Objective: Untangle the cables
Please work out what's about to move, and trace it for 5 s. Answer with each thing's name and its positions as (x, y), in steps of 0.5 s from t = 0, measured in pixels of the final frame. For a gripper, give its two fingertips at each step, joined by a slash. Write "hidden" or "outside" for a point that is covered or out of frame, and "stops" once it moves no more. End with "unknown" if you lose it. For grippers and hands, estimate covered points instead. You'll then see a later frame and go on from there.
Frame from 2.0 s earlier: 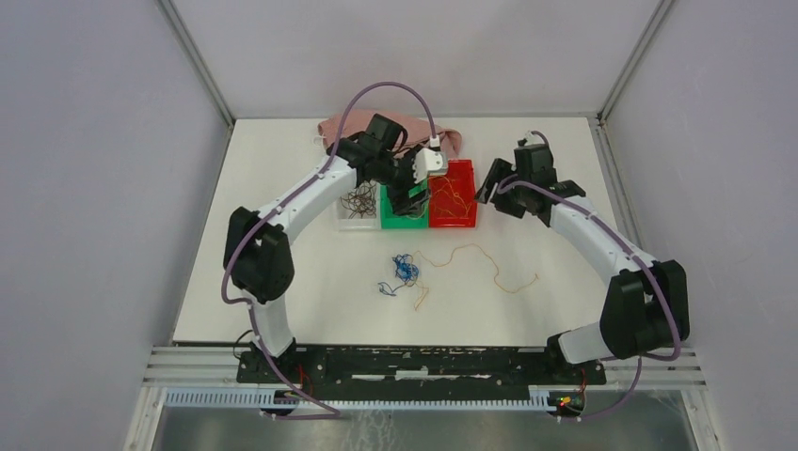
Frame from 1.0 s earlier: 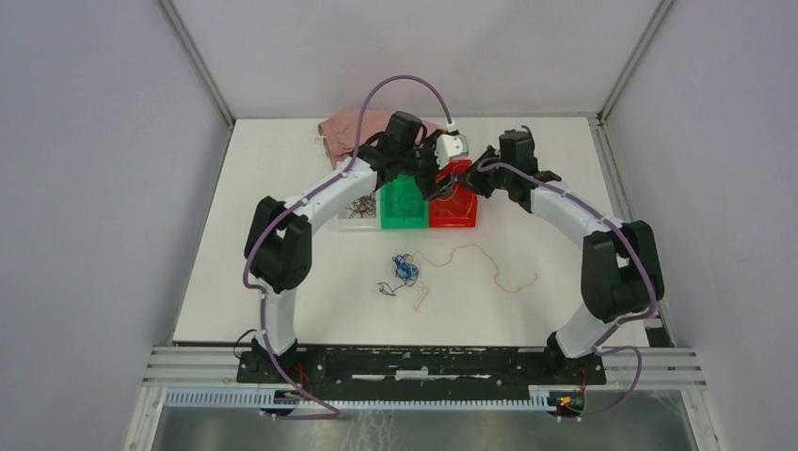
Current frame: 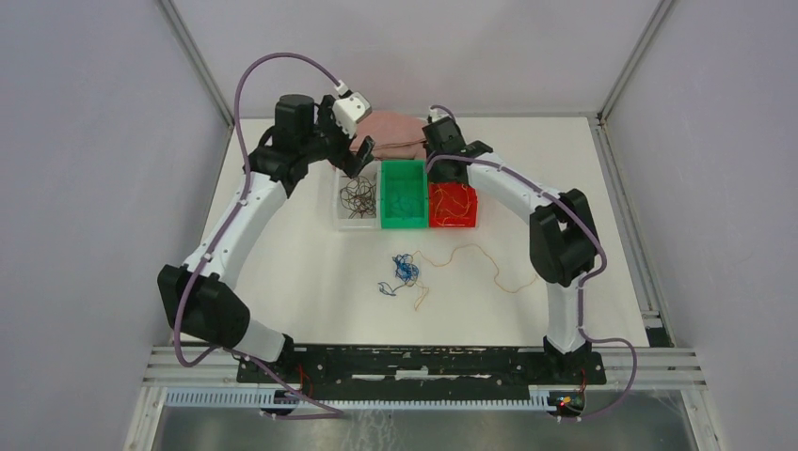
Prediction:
orange cable: (474, 268) (474, 268) (474, 268) (474, 268) (474, 268) (466, 266) (464, 242) (469, 202) (455, 195) (420, 197) (405, 196)
light blue cable bundle: (404, 269) (404, 269) (404, 269) (404, 269) (404, 269) (404, 269) (408, 266) (420, 255) (435, 245) (426, 248) (417, 246)
dark blue cable: (398, 277) (398, 277) (398, 277) (398, 277) (398, 277) (398, 276) (401, 274) (423, 262) (437, 252) (426, 255) (415, 253)
robot's left gripper: (348, 131)/(373, 157) (341, 135)/(365, 161) (338, 141)/(362, 166) (339, 157)/(361, 184) (340, 161)/(360, 190) (340, 163)/(359, 192) (341, 163)/(360, 192) (341, 167)/(359, 197) (353, 184)/(364, 218) (399, 179)/(404, 221) (398, 182)/(406, 203)
robot's right gripper: (438, 176)/(438, 176) (434, 178)/(450, 175) (446, 175)/(473, 171) (470, 257)/(492, 254) (467, 249)/(486, 246) (478, 256)/(478, 256) (484, 214)/(484, 214) (495, 156)/(495, 156) (474, 124)/(474, 124) (421, 136)/(421, 136) (401, 145)/(401, 145)

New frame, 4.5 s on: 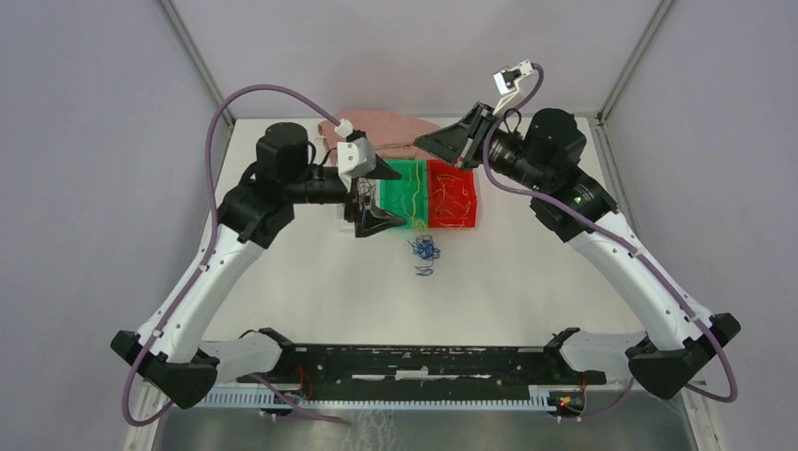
orange cable: (418, 197) (404, 196) (390, 196) (376, 196) (362, 197) (363, 183) (378, 188) (394, 182) (444, 194) (454, 193) (455, 194)
light blue cable bundle: (425, 248) (416, 246) (407, 244) (394, 250) (376, 270) (368, 310) (367, 330) stops
dark blue cable: (425, 255) (414, 253) (402, 251) (389, 257) (374, 278) (369, 314) (368, 331) stops
robot's left gripper: (400, 177)/(406, 219) (400, 187)/(404, 200) (404, 191)/(404, 191) (398, 165)/(398, 165) (395, 154)/(395, 154) (374, 113)/(374, 113) (373, 118)/(373, 118) (406, 138)/(406, 138) (448, 149)/(448, 149) (454, 148)/(454, 148) (448, 158)/(448, 158)
robot's right gripper: (417, 139)/(417, 139) (401, 145)/(401, 145) (400, 168)/(408, 164) (400, 222)/(416, 213) (360, 247)/(377, 236) (363, 262)/(382, 253) (396, 234)/(421, 228) (488, 198)/(516, 203) (519, 188)/(541, 196) (511, 177)/(522, 182) (480, 179)/(485, 182)

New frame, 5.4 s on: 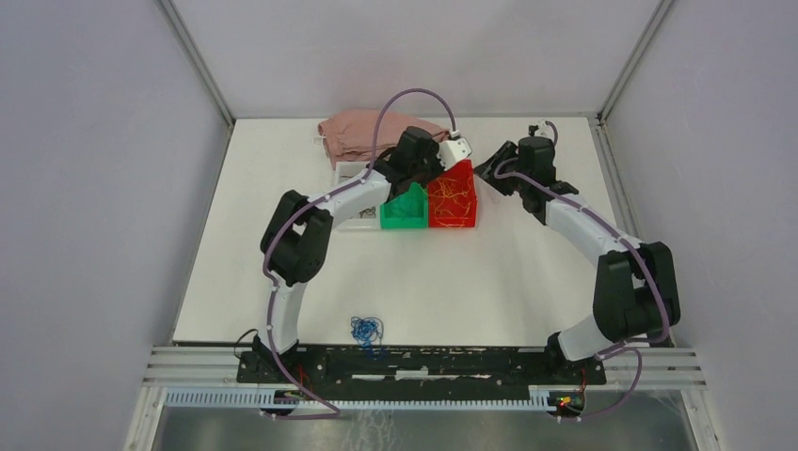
orange cable: (451, 197) (448, 195) (446, 194) (450, 195) (455, 198) (458, 206) (459, 209) (459, 210) (460, 210) (462, 211) (460, 200)
robot's left gripper: (437, 168)/(437, 168) (437, 157)/(437, 157) (434, 149)/(434, 149) (449, 151)/(449, 151) (450, 158)/(462, 176) (449, 150)/(458, 177) (420, 145)/(430, 174) (372, 153)/(385, 181) (348, 173)/(362, 196) stops
robot's right gripper: (475, 170)/(483, 176) (453, 176)/(455, 178) (440, 185)/(441, 186) (469, 166)/(474, 170) (473, 177)/(477, 180) (464, 184)/(474, 190) (473, 184)/(491, 194) (496, 199)/(513, 207) (488, 196)/(501, 204) (495, 197)/(495, 197) (499, 156)/(499, 156)

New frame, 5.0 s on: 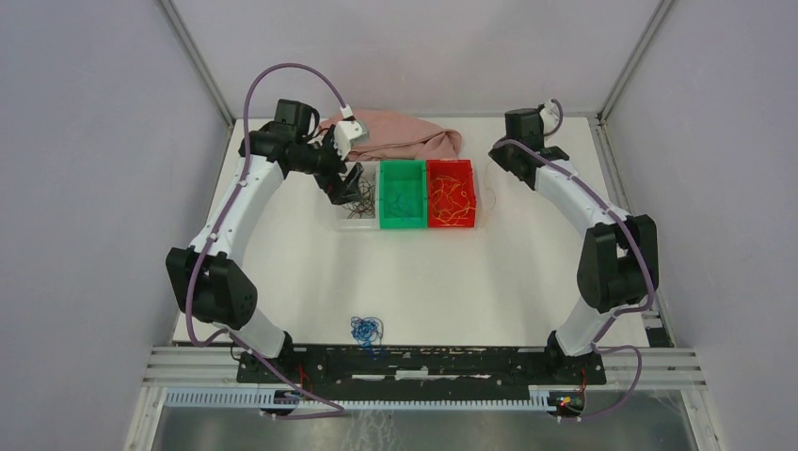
light blue cable bundle: (367, 330) (367, 330) (367, 330) (367, 330) (367, 330) (367, 330) (367, 330) (367, 330) (367, 322) (367, 306) (367, 287)
dark blue cable: (368, 331) (368, 331) (368, 331) (368, 331) (368, 331) (368, 331) (368, 331) (368, 331) (369, 325) (370, 312) (372, 297)
robot's left gripper: (347, 172)/(362, 198) (349, 172)/(364, 197) (349, 171)/(364, 195) (348, 172)/(363, 196) (348, 171)/(363, 195) (346, 171)/(362, 195) (346, 175)/(361, 199) (357, 261)/(357, 287) (369, 295)/(362, 323) (376, 307)/(375, 317) (371, 264)/(371, 264)
robot's right gripper: (497, 154)/(497, 154) (458, 126)/(458, 126) (443, 147)/(443, 147) (449, 161)/(449, 161) (445, 182)/(445, 182) (443, 175)/(453, 177) (458, 165)/(465, 166) (447, 202)/(447, 202) (444, 190)/(444, 190) (452, 175)/(452, 175) (457, 191)/(458, 191)

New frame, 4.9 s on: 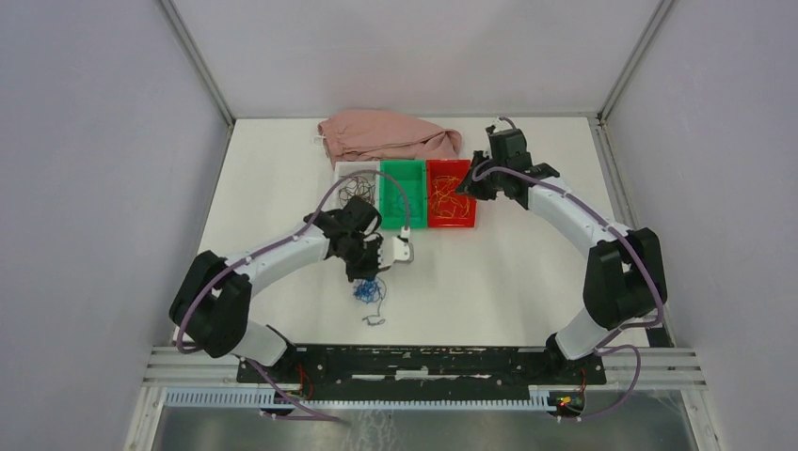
light blue cable bundle: (367, 292) (368, 256) (368, 268) (364, 265) (362, 261) (364, 264) (369, 287) (410, 277) (377, 281) (379, 282) (389, 284)
dark blue cable: (372, 301) (373, 267) (374, 276) (372, 273) (370, 266) (371, 266) (380, 275) (409, 266) (379, 268) (380, 265) (386, 262)
robot's left gripper: (372, 279)/(372, 279) (369, 243)/(369, 243) (368, 256)/(368, 256) (366, 253)/(366, 253) (364, 247)/(364, 247) (364, 246)/(364, 246) (351, 251)/(357, 280) (360, 237)/(370, 272) (375, 221)/(386, 250) (383, 234)/(383, 234) (379, 228)/(379, 228)
robot's right gripper: (457, 191)/(458, 191) (444, 196)/(449, 198) (400, 241)/(409, 236) (376, 276)/(387, 259) (382, 279)/(395, 262) (374, 273)/(380, 268) (399, 245)/(399, 245) (393, 227)/(393, 227) (371, 219)/(371, 219) (360, 215)/(361, 214) (381, 225)/(391, 210)

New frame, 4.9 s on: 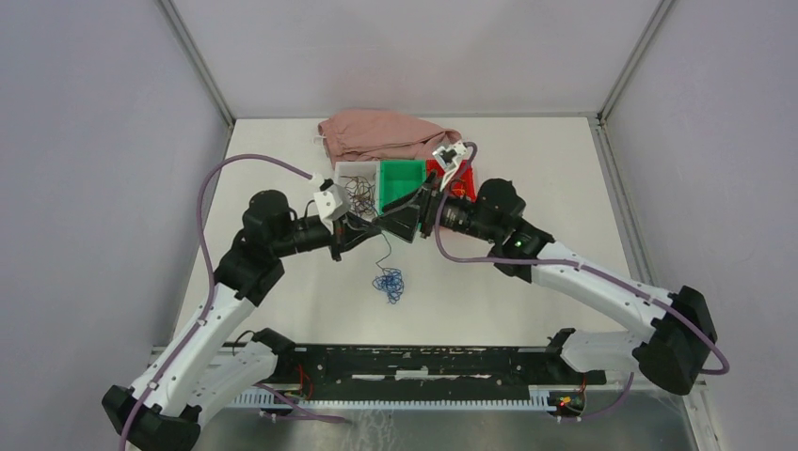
light blue cable bundle: (389, 285) (390, 276) (385, 266) (386, 273) (388, 279) (393, 278) stops
dark blue cable: (387, 264) (382, 247) (374, 225) (371, 209) (360, 179) (363, 166) (361, 173) (375, 182) (391, 180) (402, 178) (406, 172)
robot's left gripper: (381, 229)/(381, 229) (378, 212)/(378, 212) (378, 194)/(378, 194) (374, 157)/(374, 157) (352, 98)/(352, 98) (319, 45)/(319, 45) (353, 95)/(353, 95) (372, 131)/(372, 131) (387, 133)/(387, 133) (396, 126)/(396, 126) (406, 99)/(406, 99)
robot's right gripper: (373, 220)/(382, 209) (382, 255)/(390, 238) (359, 250)/(362, 246) (364, 256)/(367, 253) (372, 271)/(379, 266) (381, 281)/(392, 274) (379, 251)/(391, 240) (389, 242)/(402, 231) (407, 224)/(422, 216) (417, 223)/(433, 217) (433, 229)/(449, 224)

